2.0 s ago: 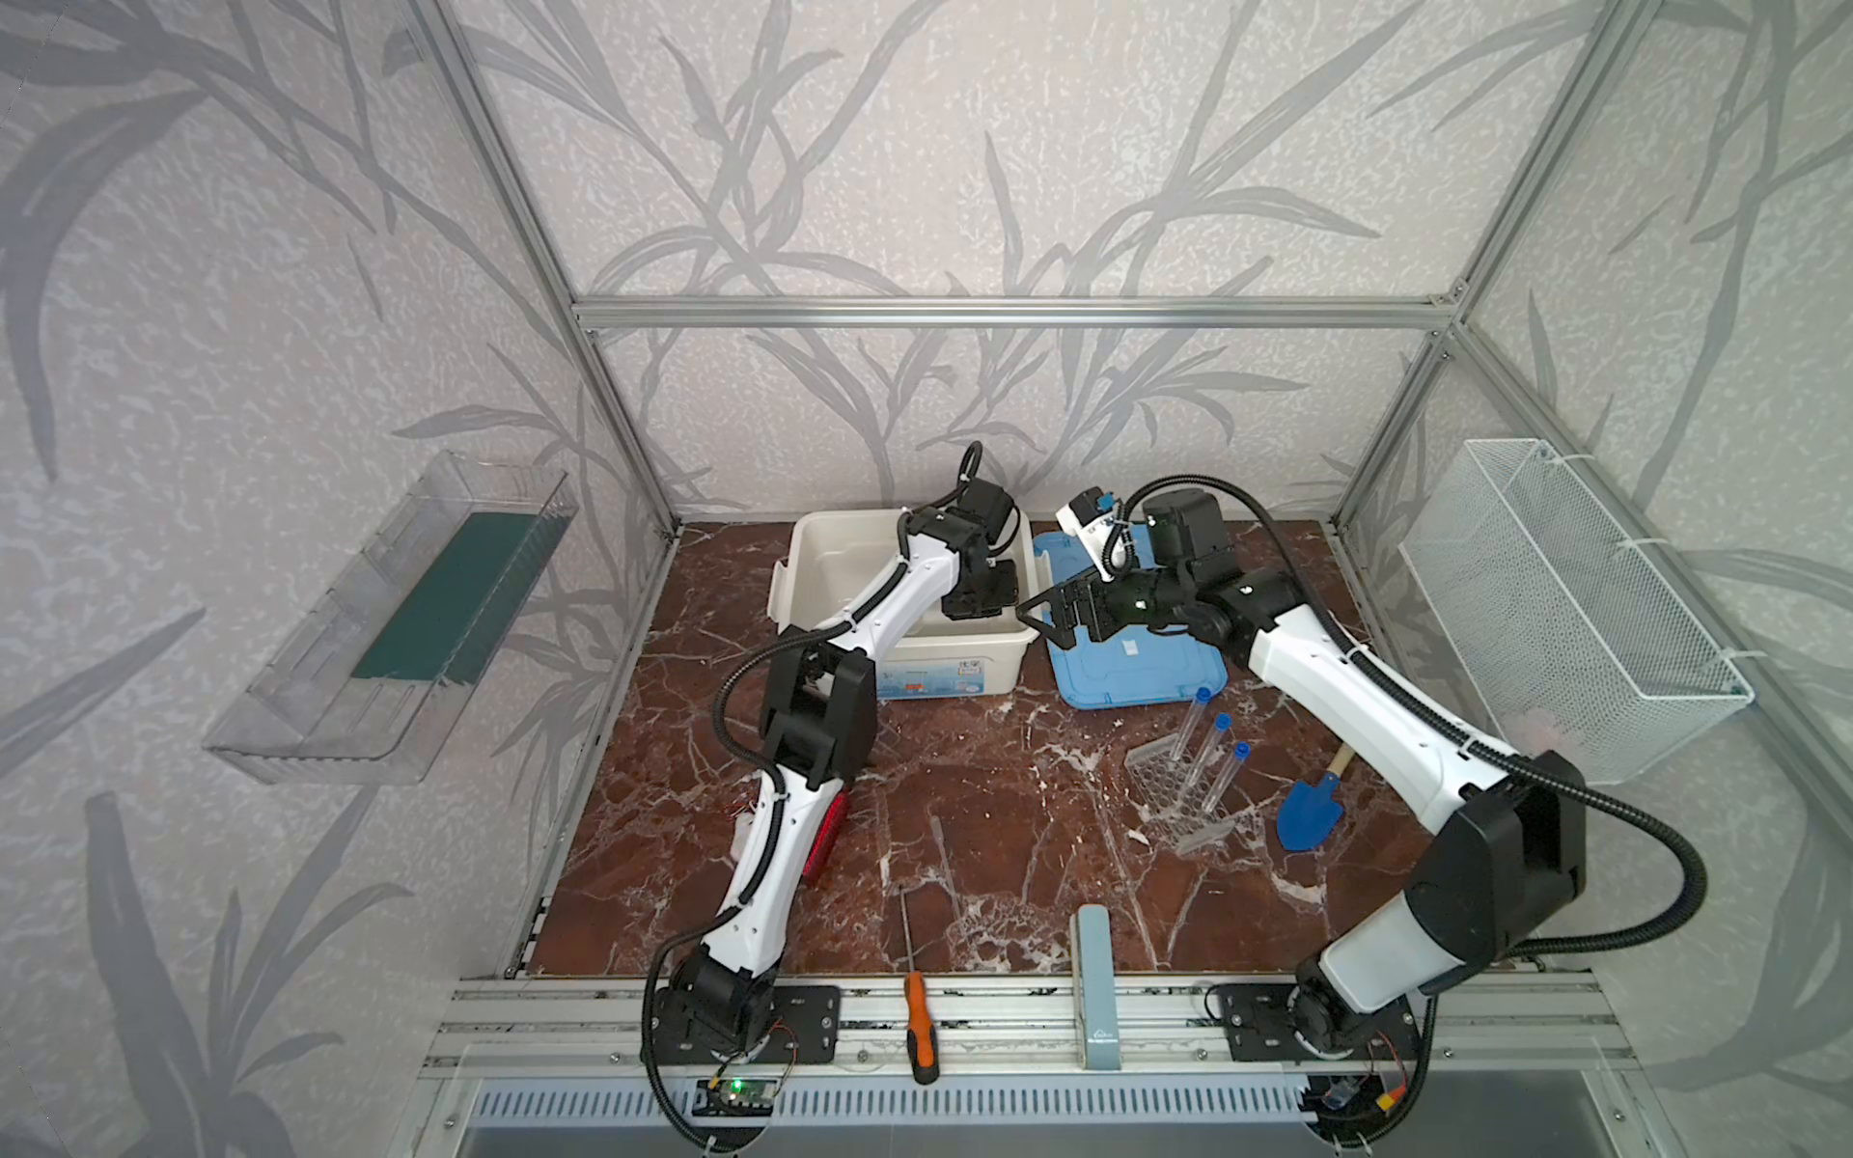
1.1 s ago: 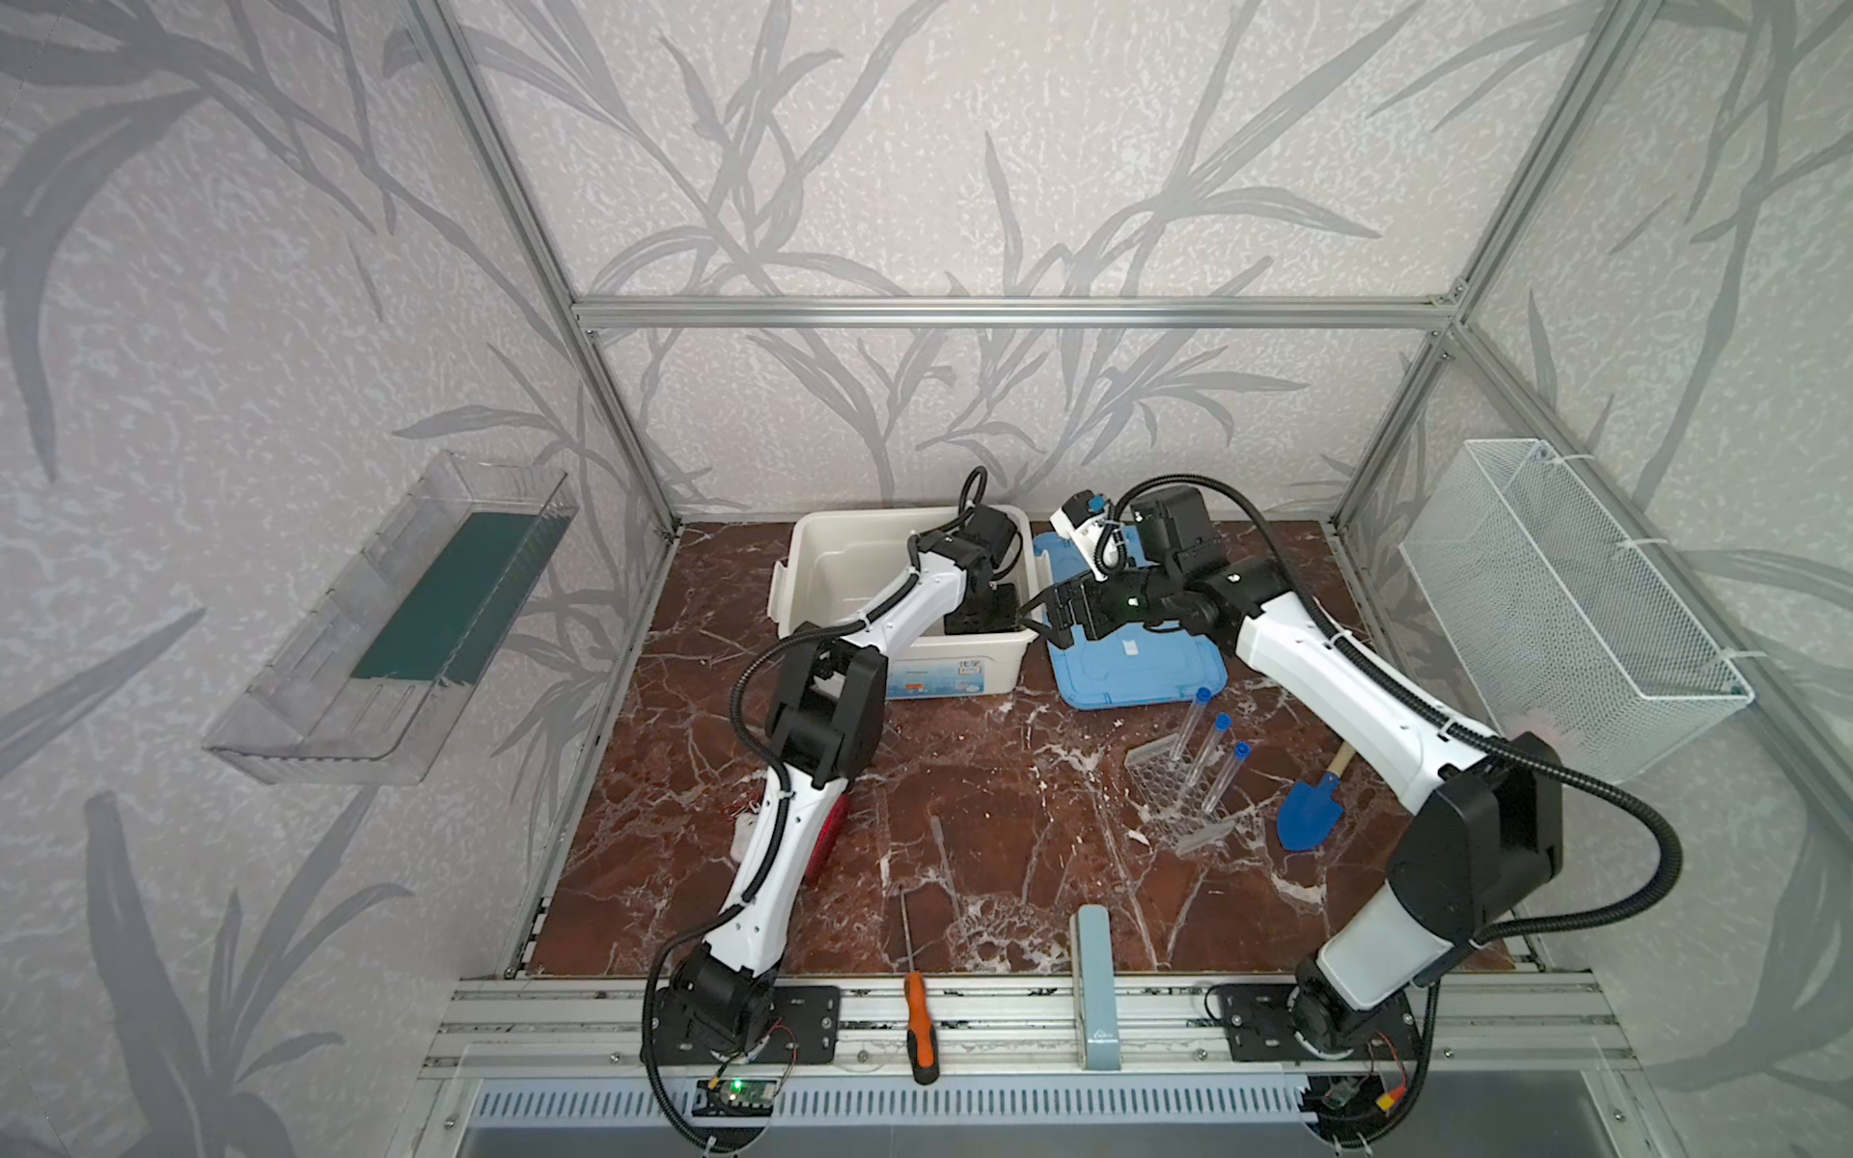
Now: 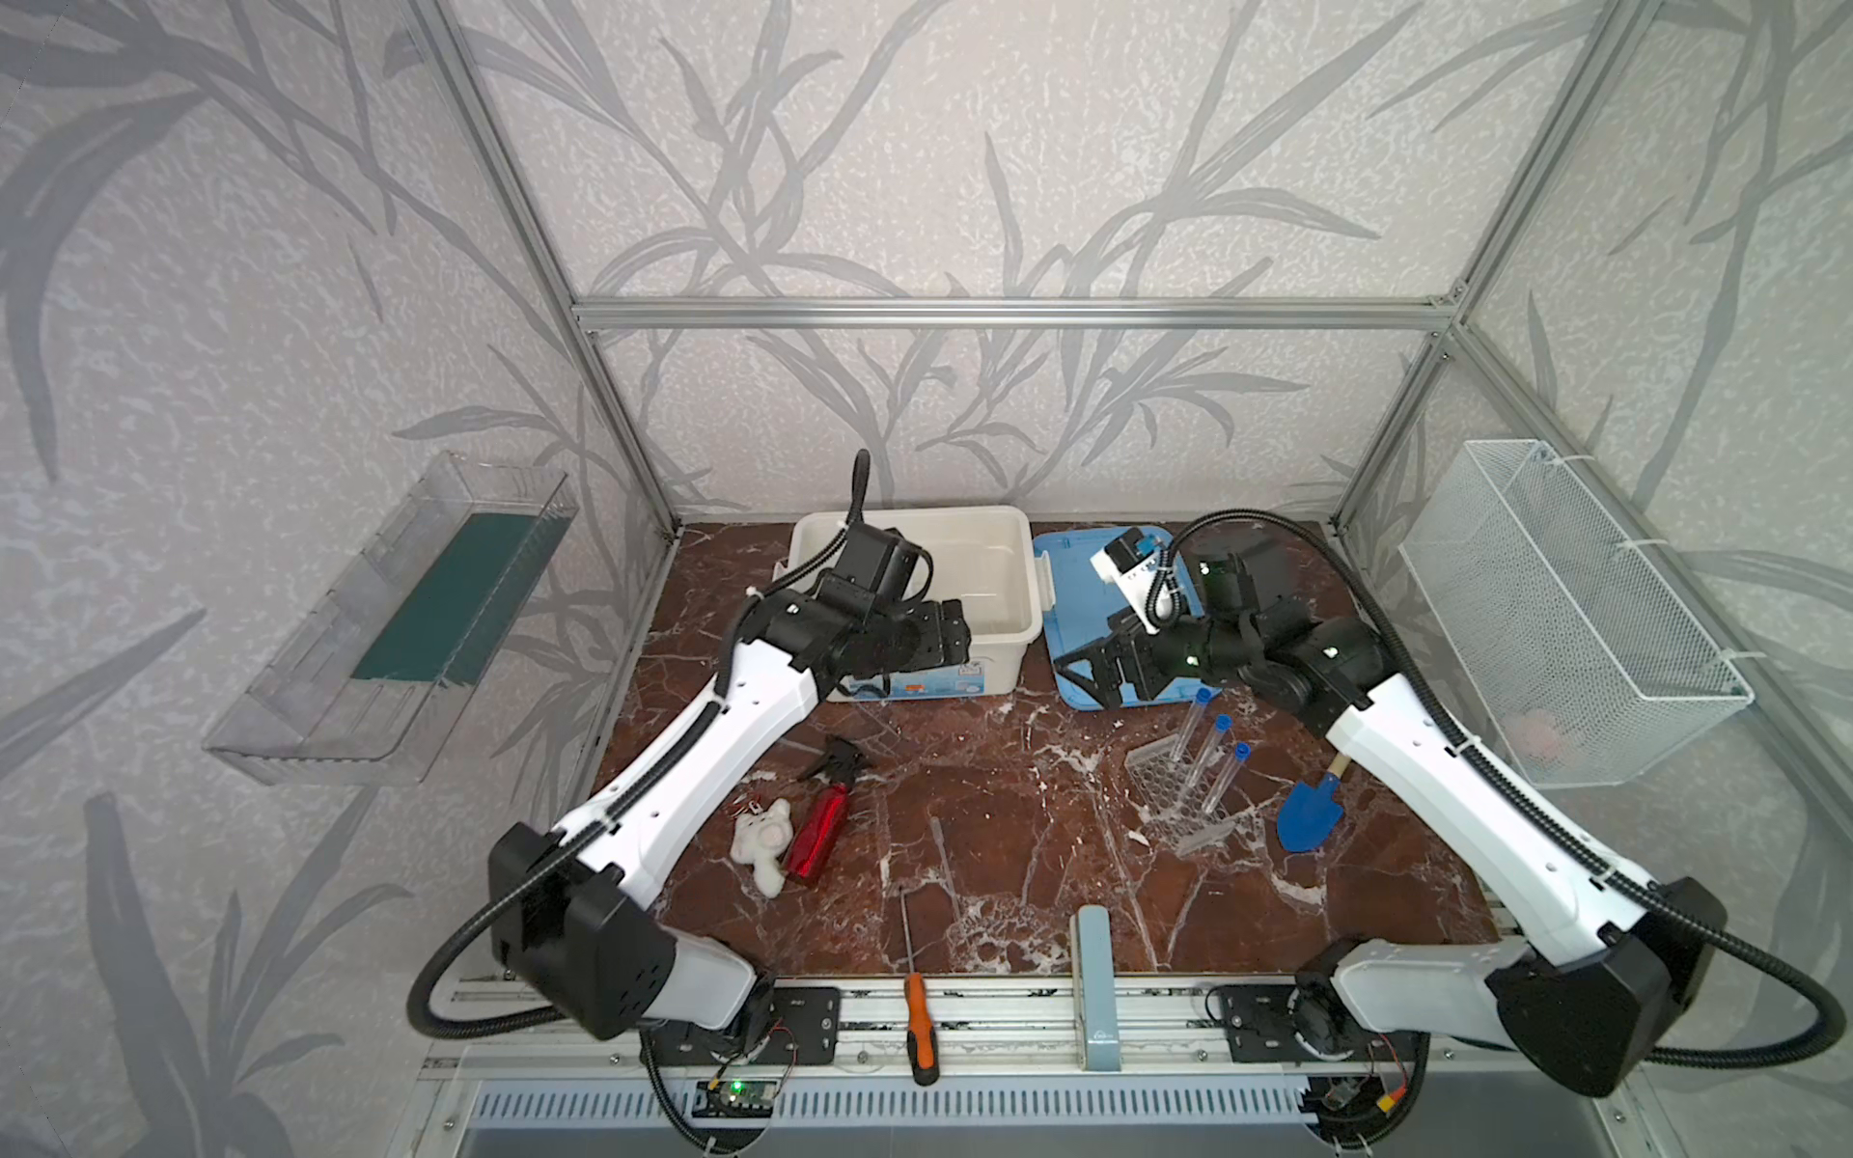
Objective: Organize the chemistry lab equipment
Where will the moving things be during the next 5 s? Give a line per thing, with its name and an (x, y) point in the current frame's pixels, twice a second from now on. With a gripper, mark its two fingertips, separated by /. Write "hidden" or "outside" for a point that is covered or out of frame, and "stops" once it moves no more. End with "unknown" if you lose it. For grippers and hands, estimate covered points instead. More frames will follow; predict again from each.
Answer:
clear plastic pipette: (941, 851) (941, 851) (941, 851) (941, 851) (947, 848) (979, 730) hidden hidden hidden hidden hidden
robot's left gripper: (902, 648)/(968, 637) (908, 805)/(951, 793) (919, 822)/(945, 810) (932, 825)/(944, 820) (934, 809)/(940, 806) (957, 656)/(963, 654) (974, 541)/(981, 540) (990, 550)/(996, 548) (1002, 575)/(1010, 573) (999, 573)/(1010, 570) (989, 613)/(1003, 609)
robot's right gripper: (1055, 666)/(1106, 625) (1034, 750)/(1084, 701) (1029, 776)/(1075, 726) (1032, 771)/(1080, 721) (1040, 766)/(1091, 718) (1053, 696)/(1104, 660) (1062, 607)/(1117, 591) (1050, 604)/(1103, 592) (1050, 614)/(1103, 597) stops

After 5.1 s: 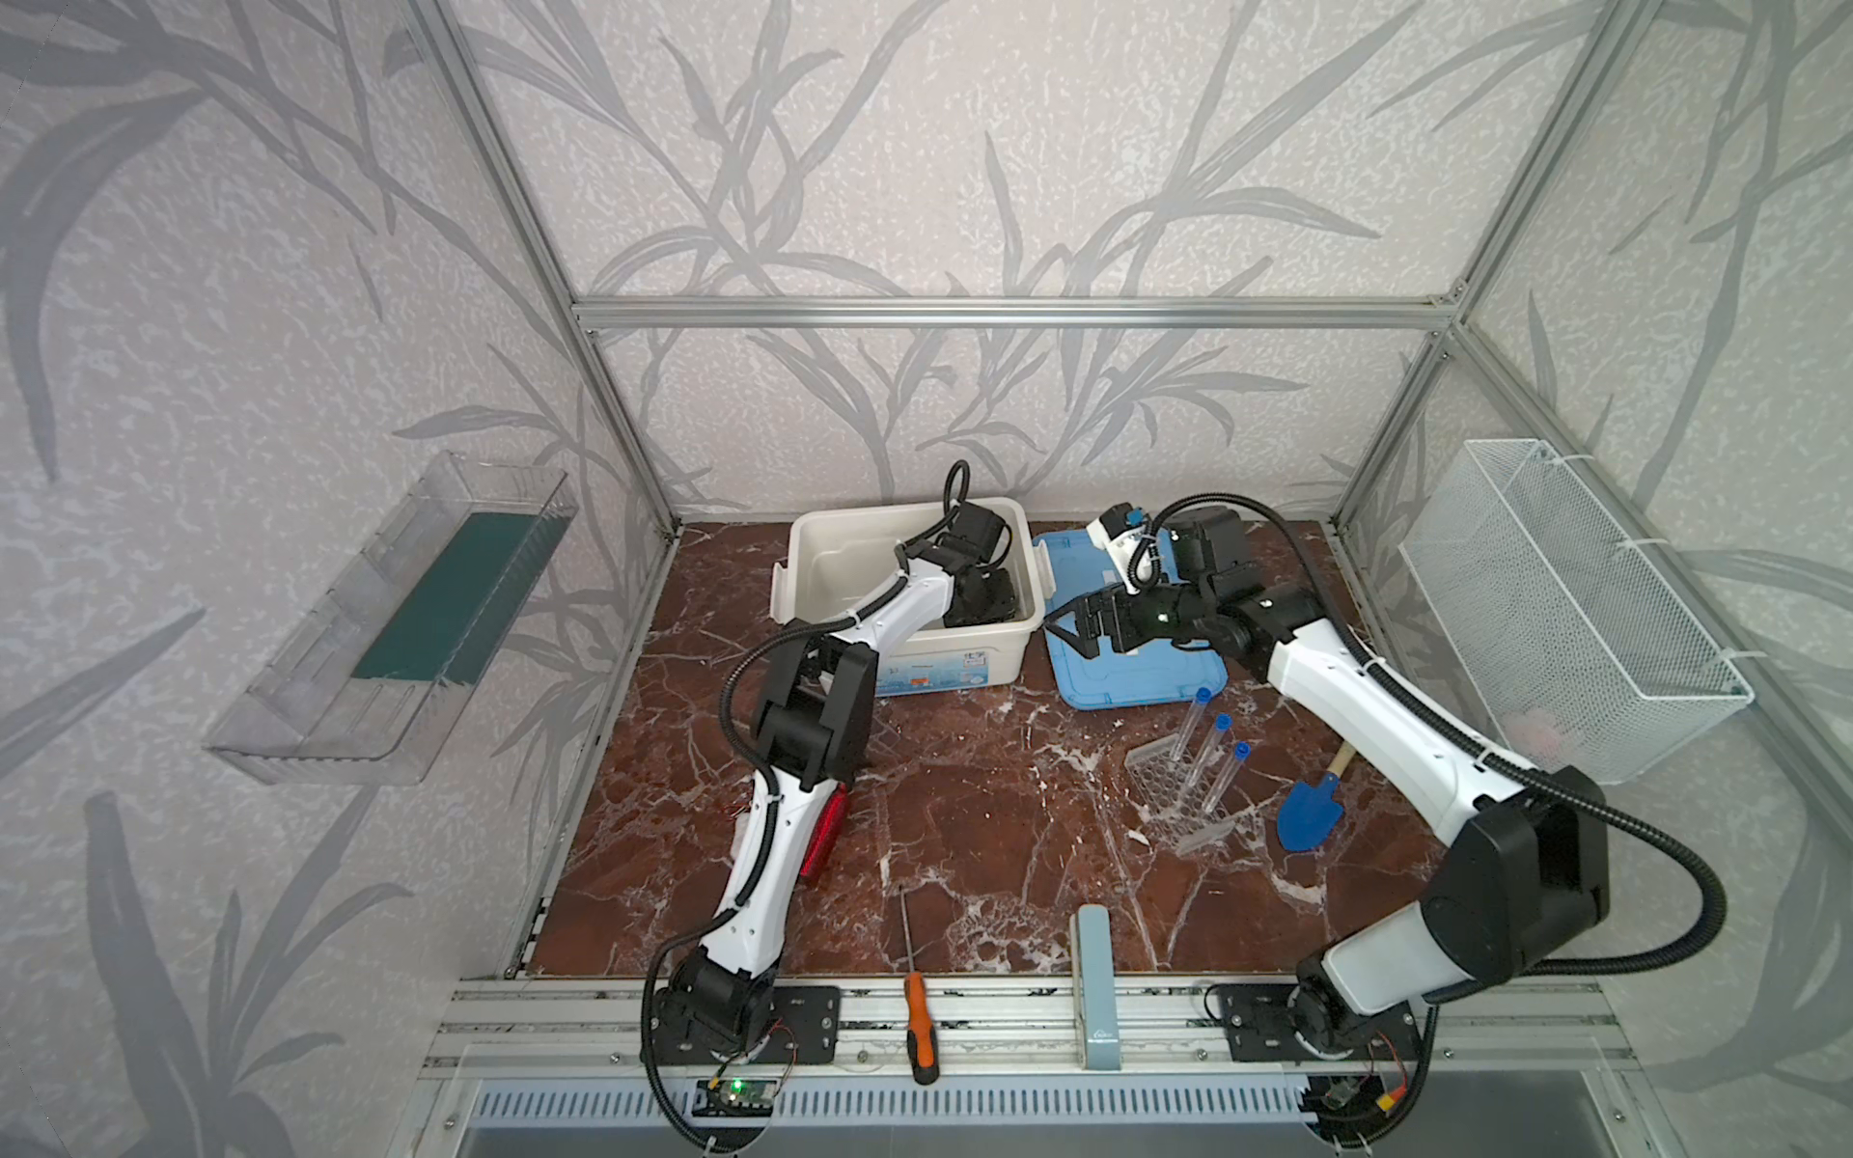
blue bin lid: (1126, 617) (1126, 617) (1126, 617) (1126, 617) (1126, 617) (1126, 617) (1128, 605) (1147, 556) (1166, 502) (1146, 492) (1106, 504)
robot's left gripper: (983, 615)/(1009, 608) (958, 595)/(1017, 580) (954, 557)/(1018, 538) (1026, 619)/(1089, 608) (1033, 631)/(1092, 624) (1027, 628)/(1085, 621) (1022, 629)/(1080, 620) (1029, 623)/(1083, 614) (1014, 573)/(1062, 569) (1045, 540)/(1067, 540) (1025, 543)/(1031, 543)
robot's right gripper: (1047, 621)/(1099, 601) (1052, 617)/(1105, 597) (1134, 578)/(1197, 574) (1183, 617)/(1224, 618) (1198, 629)/(1214, 629) (1199, 635)/(1205, 635) (1207, 628)/(1210, 628) (1244, 561)/(1248, 561) (1286, 533)/(1291, 533) (1262, 547)/(1265, 548) (1175, 547)/(1214, 551)

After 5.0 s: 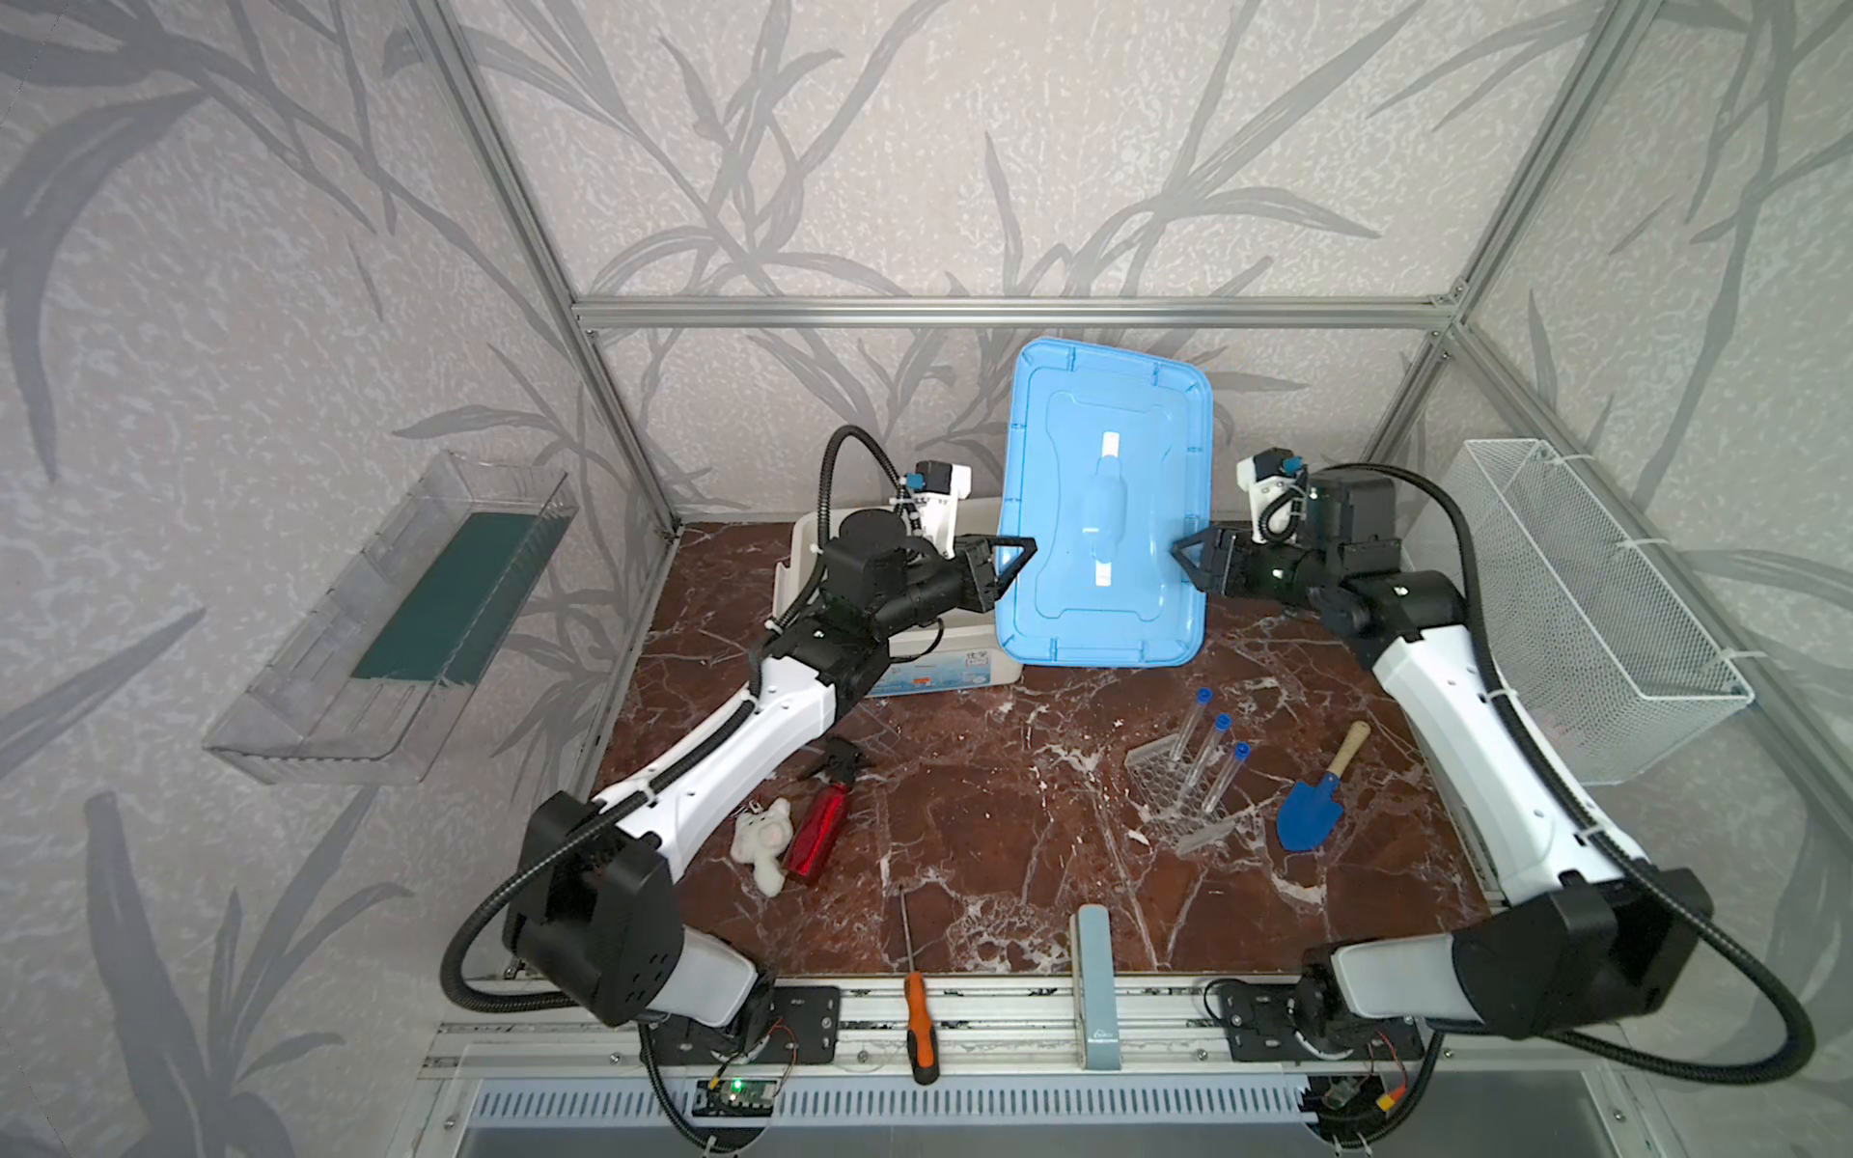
blue bin lid: (1106, 504) (955, 425) (962, 455) (956, 537) (929, 573) (926, 573) stops
robot's left gripper: (1025, 543)/(1031, 543) (879, 495)/(889, 498) (888, 530)/(895, 536) (917, 570)/(923, 577) (920, 591)/(941, 612) (900, 616)/(940, 648) (862, 635)/(918, 662) (836, 633)/(897, 649) (821, 614)/(889, 611) (770, 603)/(827, 567) (774, 615)/(824, 574)
robot's right gripper: (1175, 547)/(1214, 551) (1119, 373)/(1177, 389) (1007, 387)/(1055, 408) (1000, 473)/(1036, 492) (1023, 533)/(1058, 551) (1022, 568)/(1056, 586) (1021, 598)/(1059, 614) (1008, 584)/(1046, 591) stops

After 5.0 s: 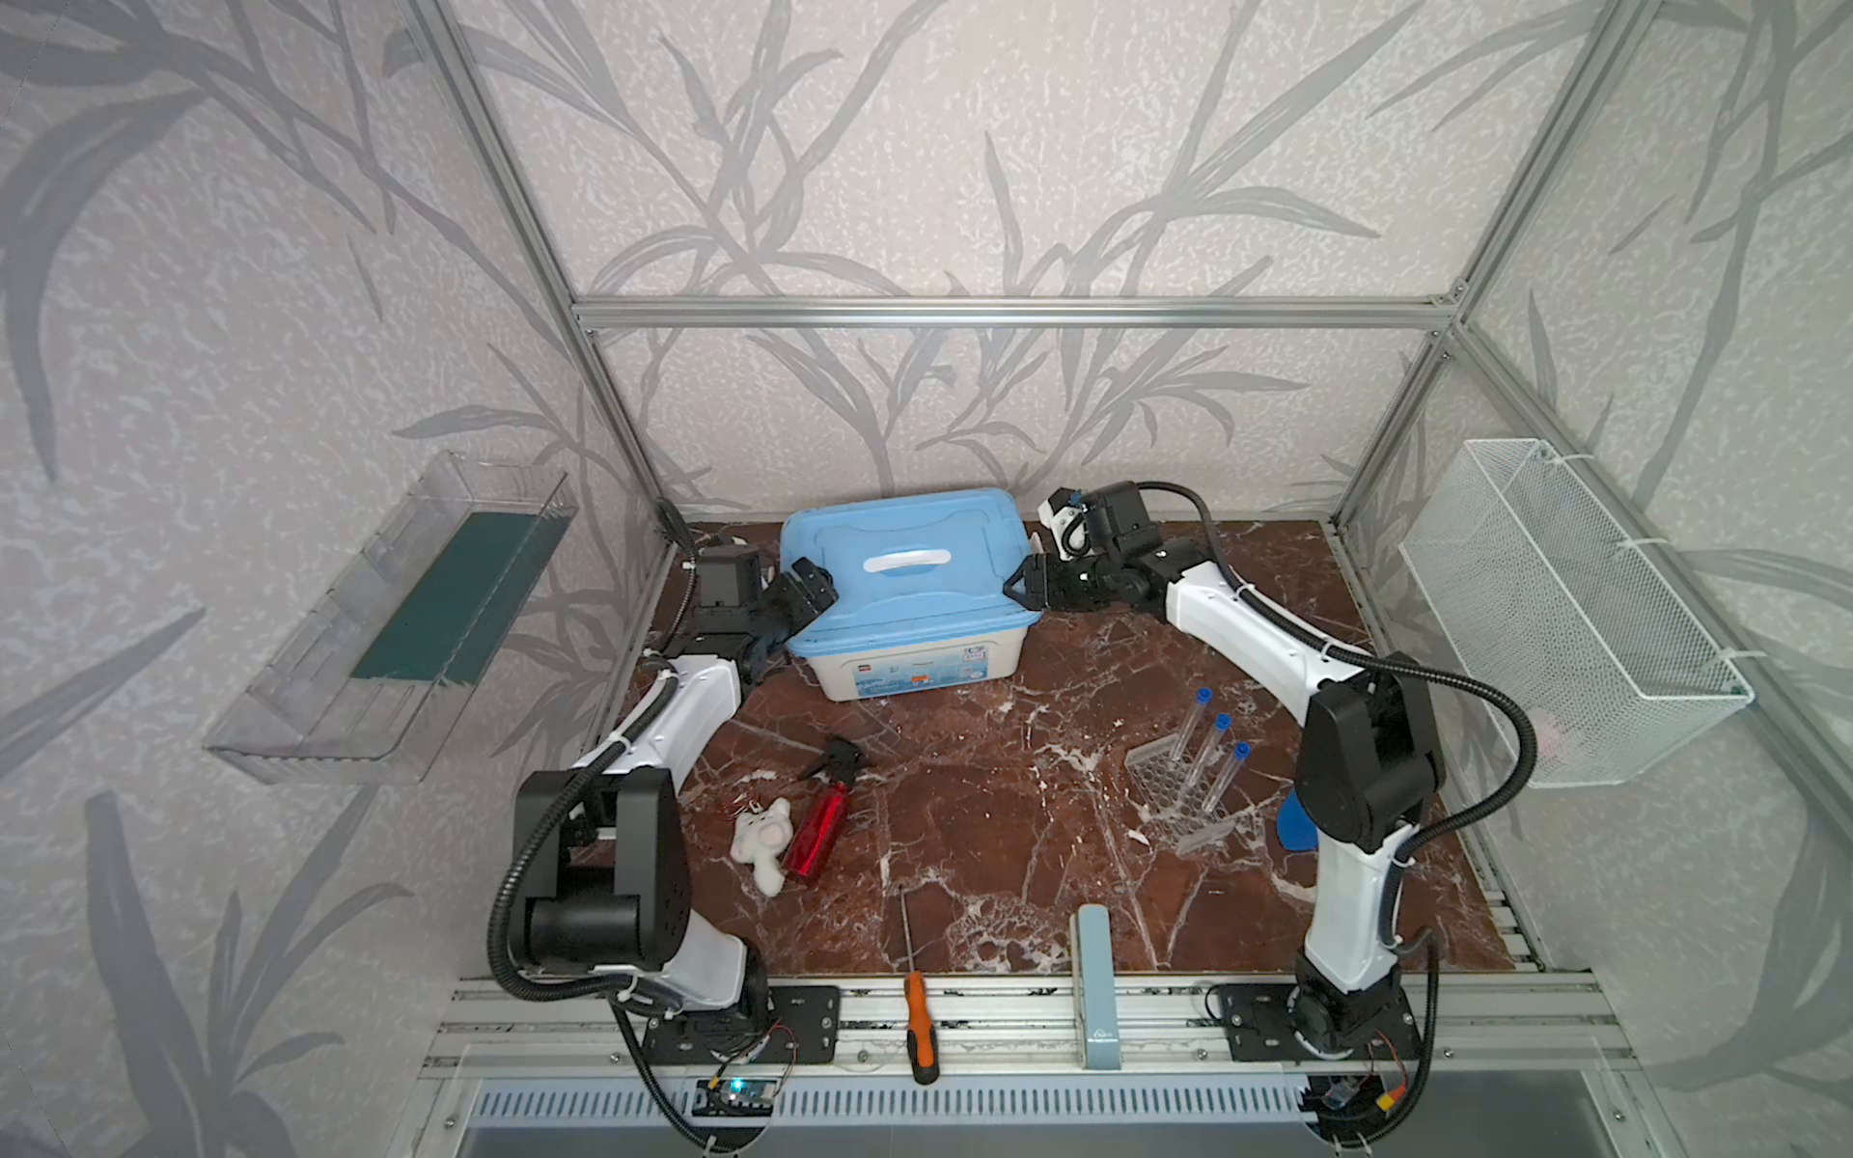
white plastic bin: (912, 596) (919, 593) (924, 591) (929, 591) (934, 586) (937, 581) stops
blue bin lid: (912, 570) (917, 567) (924, 567) (932, 567) (934, 563) (937, 557) stops
robot's left gripper: (778, 617)/(827, 576) (789, 598)/(837, 575) (797, 591)/(838, 583) (803, 588)/(844, 578) (808, 580)/(849, 569) (817, 566)/(856, 556) (817, 566)/(857, 556) (820, 565)/(869, 551) (791, 559)/(863, 537) (759, 701)/(829, 674) (716, 700)/(789, 677)
robot's right gripper: (1005, 591)/(1038, 593) (1013, 591)/(1044, 593) (1017, 589)/(1047, 592) (1041, 577)/(1096, 592) (1015, 578)/(1056, 592) (1013, 589)/(1060, 585) (1011, 587)/(1060, 565) (1017, 585)/(1073, 565) (1091, 574)/(1160, 552) (1265, 666)/(1342, 680) (1266, 698)/(1340, 722)

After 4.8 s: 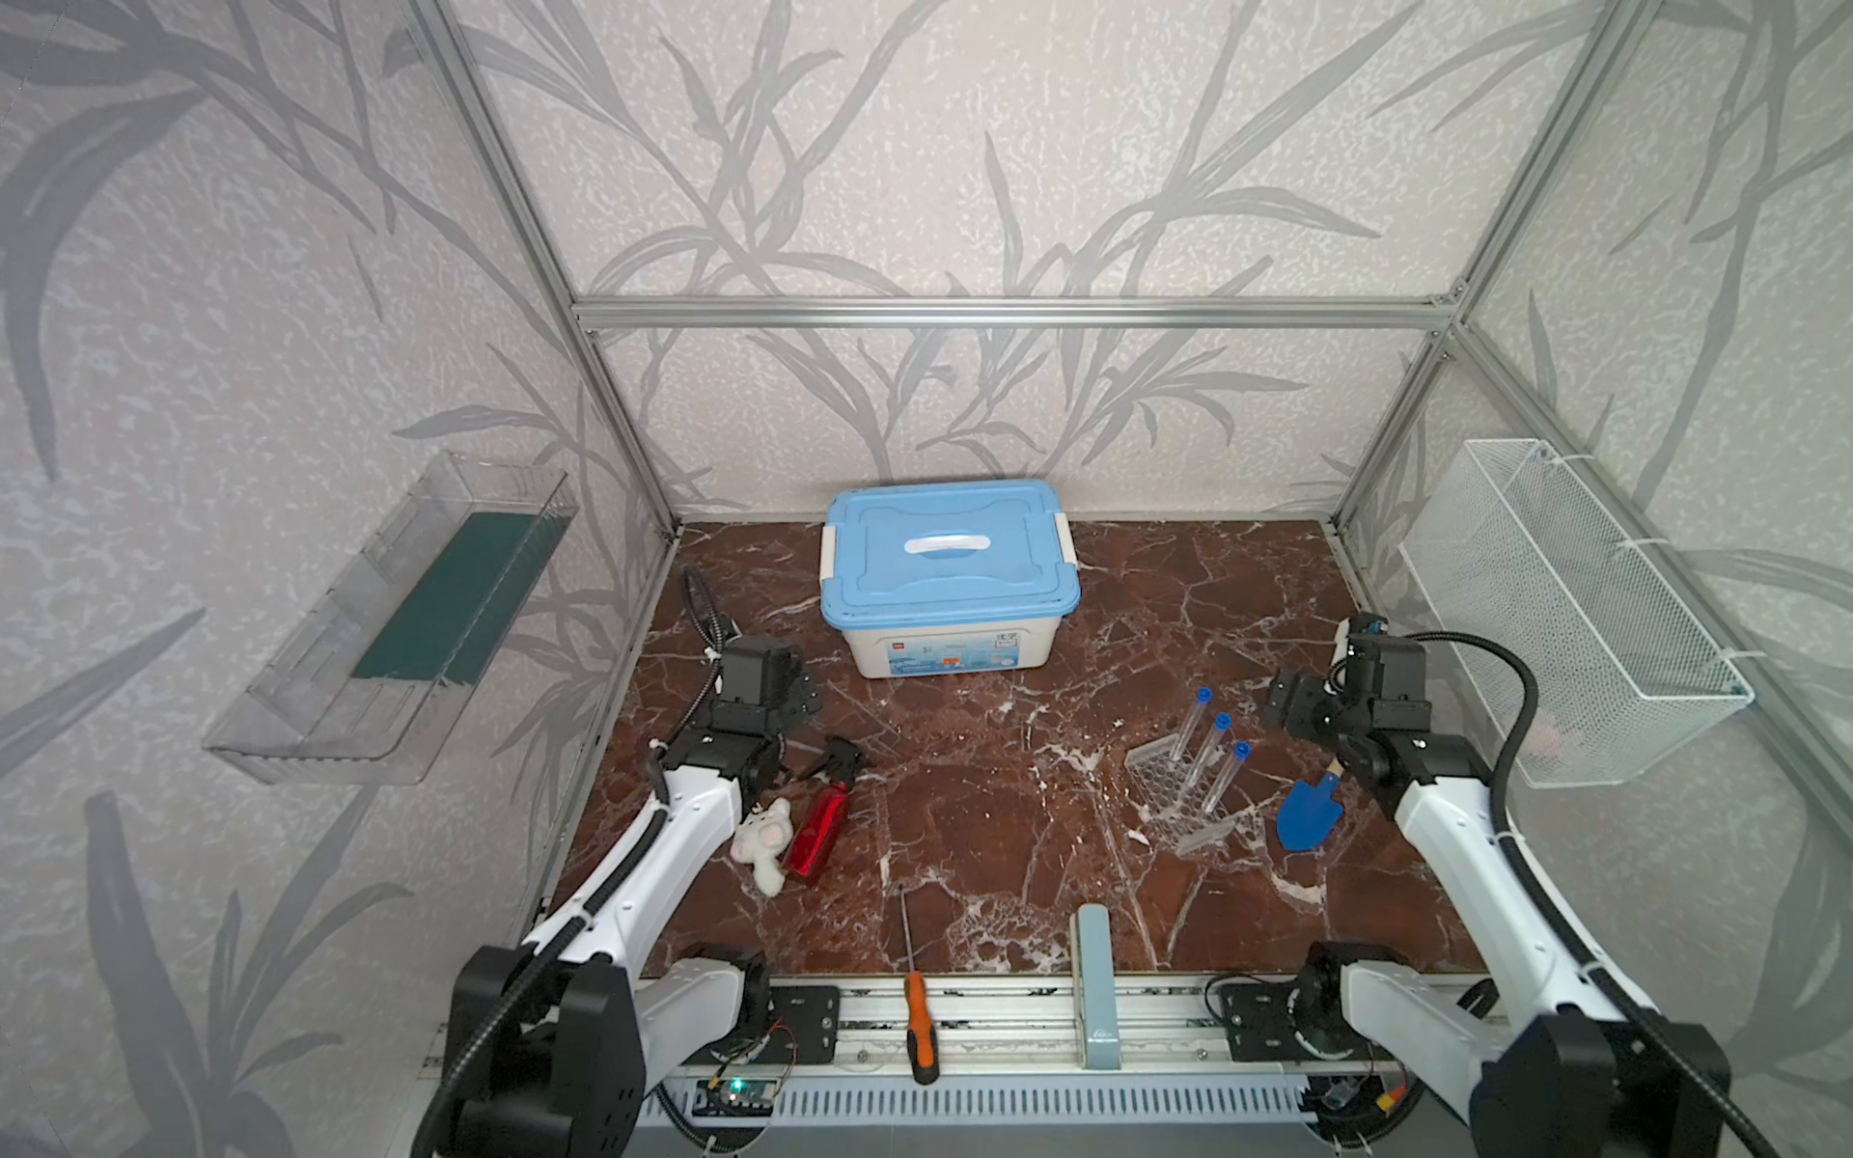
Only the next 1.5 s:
robot's right gripper: (1274, 688)/(1348, 712) (1244, 713)/(1317, 730) (1216, 666)/(1285, 672) (1188, 680)/(1256, 673)

